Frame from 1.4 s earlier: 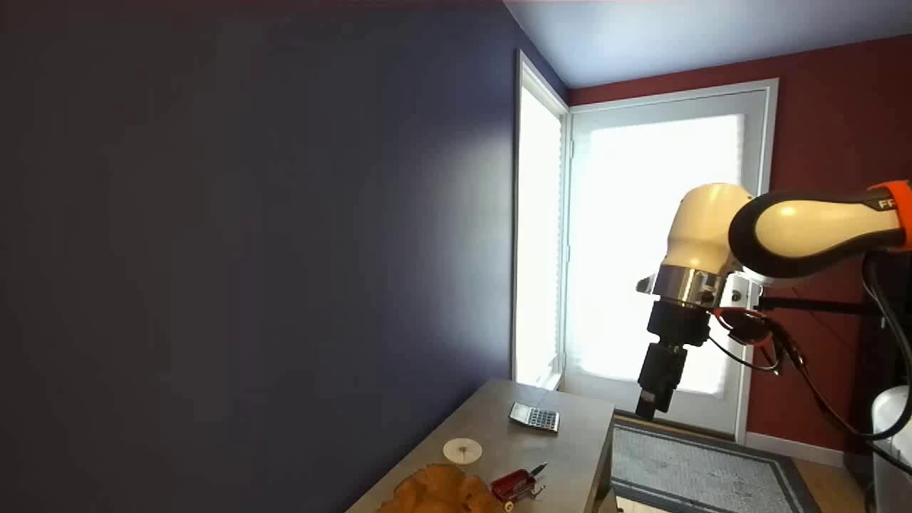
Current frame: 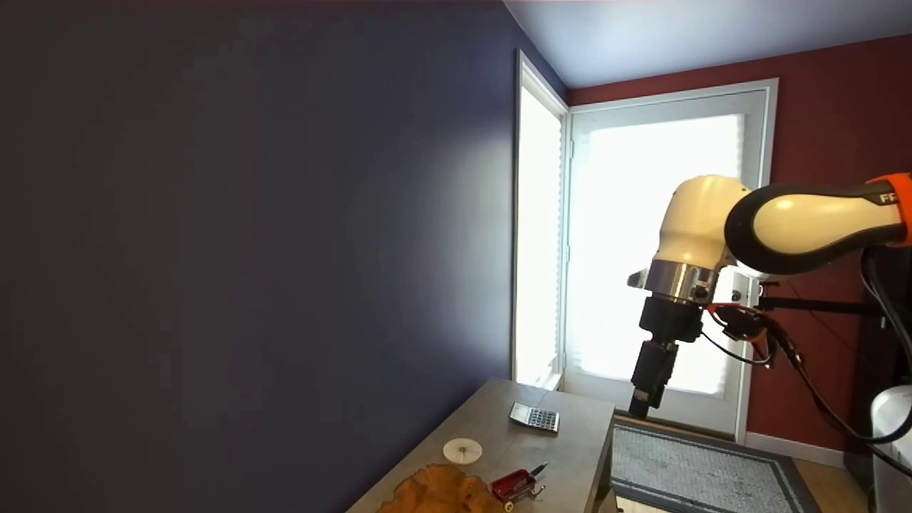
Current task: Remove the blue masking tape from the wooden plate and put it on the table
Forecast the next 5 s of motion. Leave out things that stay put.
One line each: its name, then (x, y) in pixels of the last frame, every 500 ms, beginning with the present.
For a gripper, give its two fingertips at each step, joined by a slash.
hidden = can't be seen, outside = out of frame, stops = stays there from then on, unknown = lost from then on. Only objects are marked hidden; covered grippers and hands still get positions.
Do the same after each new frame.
gripper: (650, 404)/(636, 413) (606, 400)/(600, 415) (562, 441)/(554, 466) (486, 463)/(462, 489) (434, 454)/(404, 474) (408, 488)/(373, 511) (407, 512)/outside outside outside outside outside

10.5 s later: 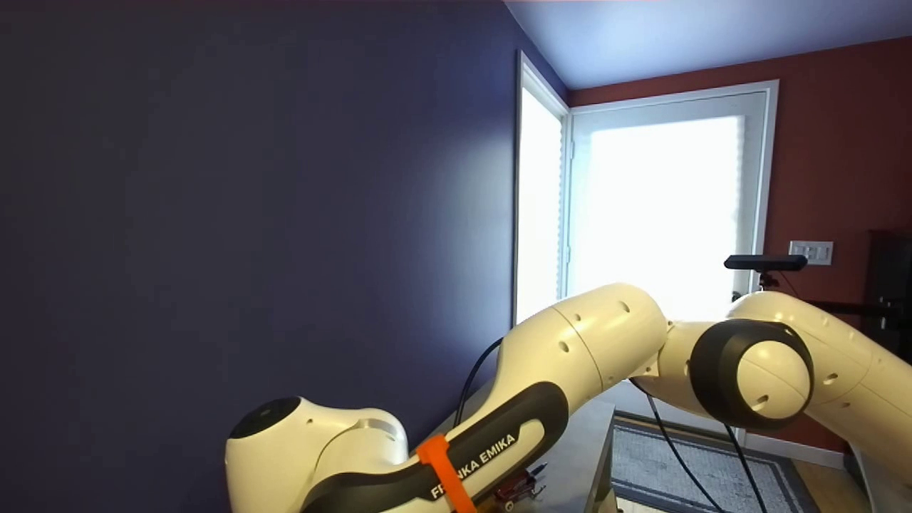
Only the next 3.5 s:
gripper: outside outside outside outside outside (327, 496)/outside (357, 488)/outside (410, 481)/outside

